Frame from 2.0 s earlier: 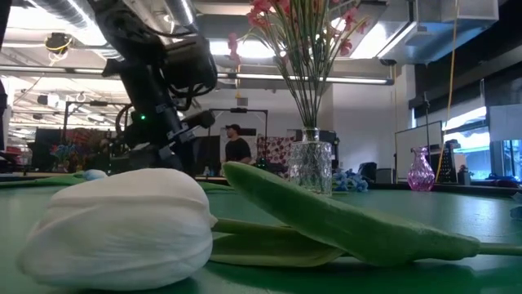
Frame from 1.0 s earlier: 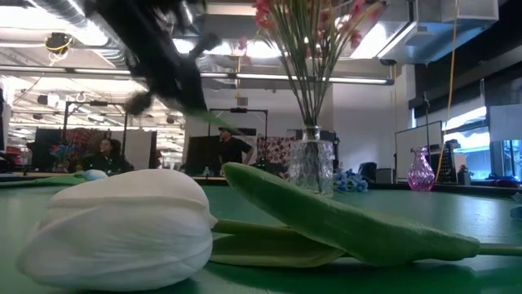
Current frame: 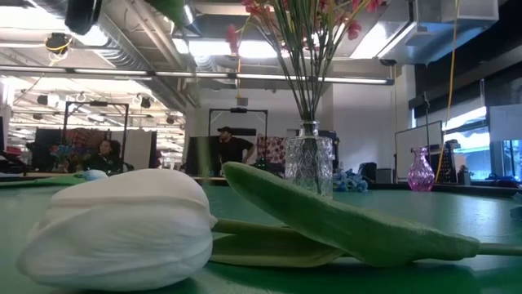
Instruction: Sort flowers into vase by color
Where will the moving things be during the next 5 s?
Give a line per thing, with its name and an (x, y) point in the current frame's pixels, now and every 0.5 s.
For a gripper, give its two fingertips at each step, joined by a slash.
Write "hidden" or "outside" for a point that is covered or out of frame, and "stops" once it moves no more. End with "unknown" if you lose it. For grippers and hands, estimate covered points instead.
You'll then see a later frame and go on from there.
small blue and white tulip: (185, 45) (320, 78) (330, 148) (340, 179) (349, 210) (344, 214) (336, 211) (328, 207) hidden hidden (391, 18)
robot's left gripper: outside (237, 42)/(238, 41) (256, 126)/(269, 106) (239, 168)/(260, 141) (258, 149)/(279, 118) (210, 76)/(224, 35) (178, 15)/outside (176, 6)/outside outside (197, 14)/outside (214, 38)/(227, 15)
robot's right gripper: outside outside outside/(433, 12) (351, 60)/(356, 103) (278, 178)/(305, 196) (267, 216)/(283, 216) (241, 208)/(264, 217) (243, 208)/(247, 210) outside outside outside

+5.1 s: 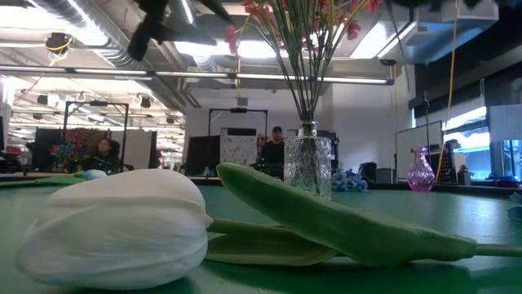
small blue and white tulip: (391, 18) (396, 57) (397, 87) (398, 96) (399, 107) (400, 118) (403, 123) stops
robot's left gripper: (217, 43)/(230, 22) (225, 77)/(239, 65) (205, 87)/(218, 81) (197, 90)/(210, 86) (182, 64)/(195, 61) (176, 57)/(188, 54) (180, 58)/(192, 53) (191, 50)/(201, 44) (194, 27)/(203, 16) (192, 8)/outside (138, 70)/(152, 61)
robot's right gripper: outside (385, 32)/(385, 32) (383, 59)/(384, 59) (383, 72)/(383, 72) (384, 85)/(385, 85) (383, 99)/(390, 97) (383, 94)/(397, 93) (368, 56)/(380, 58) outside/(379, 5) outside outside

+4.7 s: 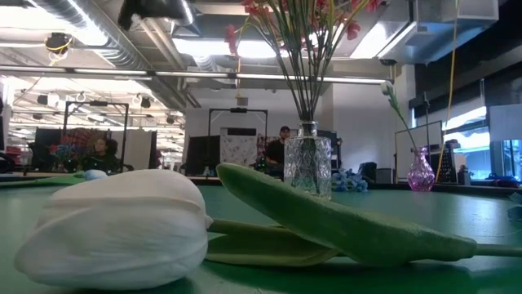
pale blue tulip with broad leaves: (51, 180) (51, 180) (51, 180) (50, 180) (49, 180) hidden hidden hidden hidden (396, 3) hidden
robot's left gripper: (186, 16)/(195, 1) (134, 82)/(149, 74) (103, 142)/(123, 140) (71, 170)/(92, 175) (76, 183)/(85, 186) (130, 115)/(131, 115) outside outside outside outside outside
robot's right gripper: outside outside outside/(368, 0) outside/(368, 8) (365, 2)/(372, 13) outside outside outside outside outside outside

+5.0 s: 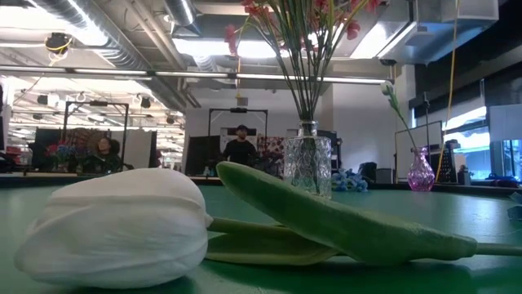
pale blue tulip with broad leaves: hidden hidden hidden hidden (425, 18) (416, 43) (415, 58) (417, 74) (418, 89) (419, 101) (419, 105)
robot's left gripper: outside outside outside outside outside outside outside outside outside outside (207, 30)/(212, 25)
robot's right gripper: outside outside outside outside outside (405, 36)/(405, 36) (410, 38)/(411, 38) (409, 50)/(409, 50) (409, 65)/(410, 65) (407, 78)/(416, 78) (395, 70)/(416, 67)

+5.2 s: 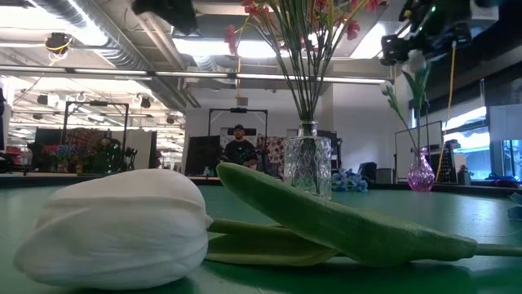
robot's left gripper: (189, 35)/(195, 30) (139, 31)/(146, 25) outside (10, 26)/outside (113, 147)/(78, 118) (124, 154)/(100, 128) (125, 152)/(91, 130) (124, 154)/(92, 136) (123, 156)/(91, 139) (118, 156)/(87, 137) (119, 156)/(94, 134)
robot's right gripper: (398, 62)/(420, 59) (408, 46)/(432, 46) (411, 25)/(434, 27) (413, 13)/(432, 21) outside/(414, 1) outside outside outside outside (386, 232)/(310, 220) (329, 282)/(304, 263)

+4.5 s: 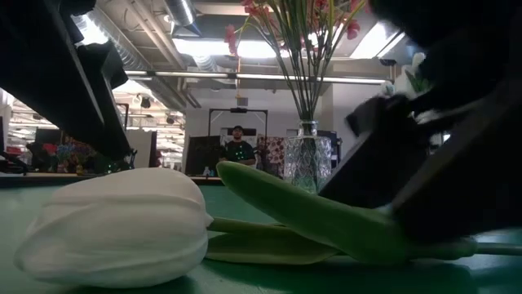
robot's left gripper: (118, 156)/(87, 137) (119, 156)/(94, 134) outside outside outside outside outside outside outside outside outside
robot's right gripper: (386, 232)/(310, 220) (329, 282)/(304, 263) outside outside outside outside outside outside outside outside outside

